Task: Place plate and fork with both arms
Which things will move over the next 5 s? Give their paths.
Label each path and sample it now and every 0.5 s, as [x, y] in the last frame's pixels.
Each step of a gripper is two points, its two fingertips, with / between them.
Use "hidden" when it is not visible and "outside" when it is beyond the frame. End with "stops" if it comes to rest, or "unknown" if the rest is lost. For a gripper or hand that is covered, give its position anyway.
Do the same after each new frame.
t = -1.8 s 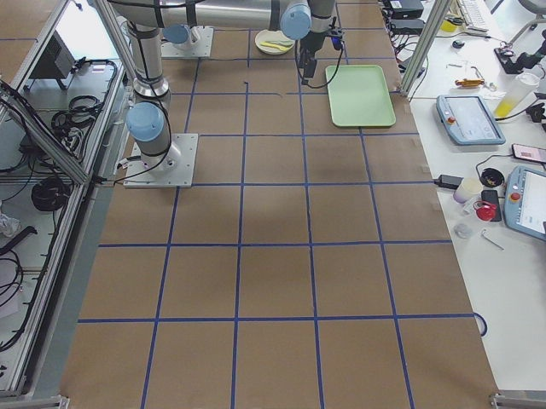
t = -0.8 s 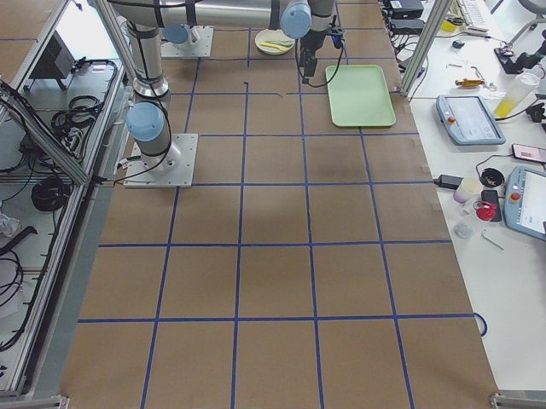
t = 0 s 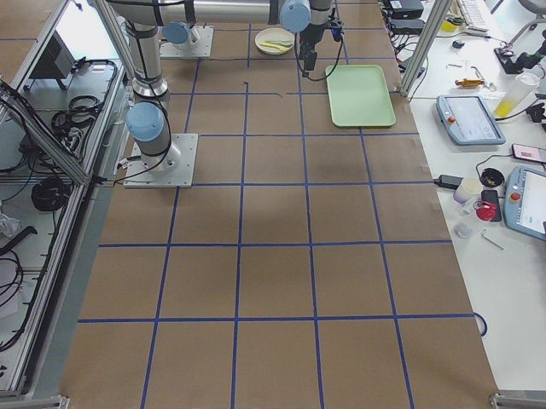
robot's left gripper: outside/[293, 3] outside/[293, 5] outside/[293, 6] outside/[293, 6] outside/[293, 2] outside [286, 3]/[287, 12] [283, 12]/[283, 21] [279, 20]/[278, 28] [278, 25]/[276, 32] [278, 29]/[277, 33]

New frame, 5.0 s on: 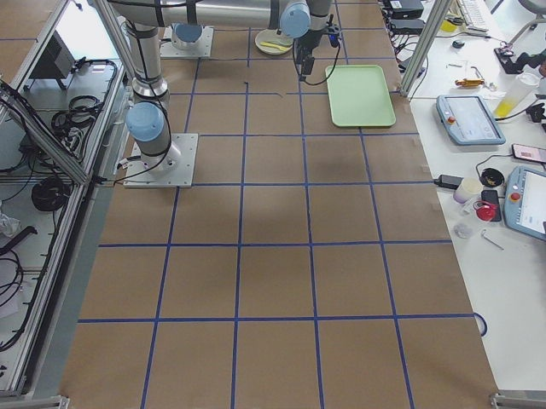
white round plate: [274, 41] [280, 41] [285, 41] [292, 39] [301, 38] [322, 45] [342, 56] [353, 67] [352, 75] [351, 83] [351, 88]
yellow plastic fork: [274, 45] [280, 45] [286, 44] [292, 43] [301, 43] [323, 52] [344, 63] [355, 74] [355, 82] [354, 89] [353, 94]
pale green spoon: [278, 42] [283, 41] [288, 41] hidden hidden hidden [346, 58] [357, 69] [357, 76] [356, 84] [356, 89]
robot's left gripper: [278, 29]/[277, 33] [280, 30]/[280, 31] [287, 23]/[287, 24] [291, 20]/[291, 20] [301, 21]/[302, 21] [318, 31]/[318, 32] [334, 43]/[334, 43] [344, 56]/[344, 56] [347, 63]/[348, 64] [342, 71]/[342, 71] [340, 74]/[340, 74]

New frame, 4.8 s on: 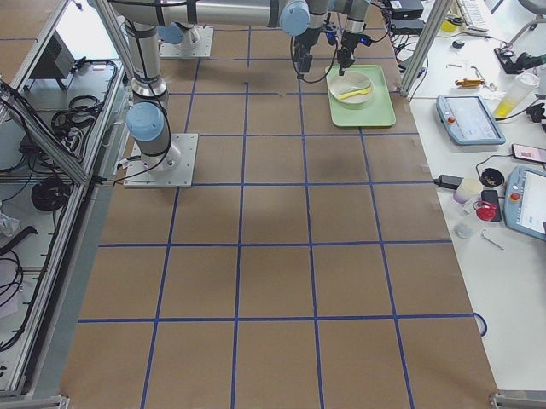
robot's left gripper: [339, 74]/[340, 74] [338, 67]/[343, 71] [331, 48]/[337, 58] [329, 42]/[335, 52] [327, 47]/[332, 57] [327, 49]/[332, 59] [326, 38]/[330, 49] [323, 31]/[327, 42] stops
robot's right gripper: [295, 63]/[299, 78] [298, 62]/[302, 78] [309, 62]/[315, 78] [324, 70]/[332, 85] [336, 78]/[344, 93] [340, 81]/[349, 95] [344, 82]/[353, 94] [345, 82]/[351, 92] [345, 84]/[351, 93] [347, 89]/[352, 96] [348, 90]/[353, 96]

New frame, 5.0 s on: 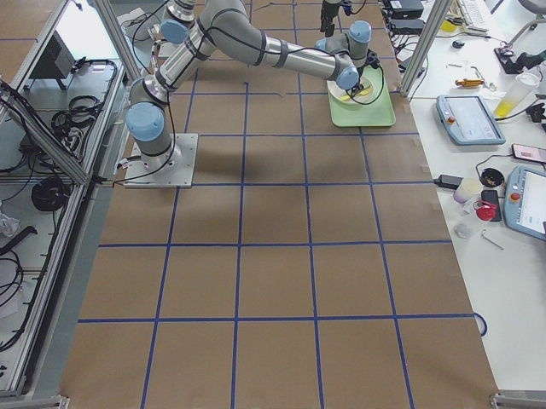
yellow plastic fork: [353, 94] [353, 94] [353, 94] [353, 94] [353, 94] [354, 90] [355, 84] [357, 90] [360, 101] [362, 113] [363, 114]
robot's right gripper: [348, 90]/[353, 97] [352, 87]/[357, 94] [353, 91]/[357, 96] [351, 92]/[356, 98] [350, 94]/[354, 99] [350, 94]/[351, 97] [351, 84]/[352, 87] [359, 92]/[360, 95] [357, 107]/[358, 110] [358, 111]/[359, 114] [360, 105]/[364, 115]

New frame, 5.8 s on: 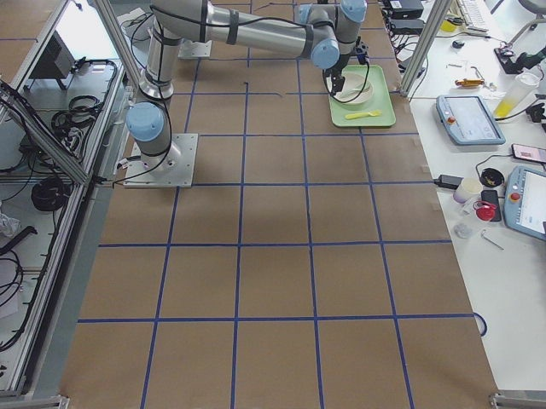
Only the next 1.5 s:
robot's left gripper: [318, 14]/[320, 26] outside/[306, 12] outside/[295, 1] outside
robot's right gripper: [327, 78]/[332, 95] [305, 68]/[311, 84] [301, 64]/[306, 80] [300, 59]/[305, 75]

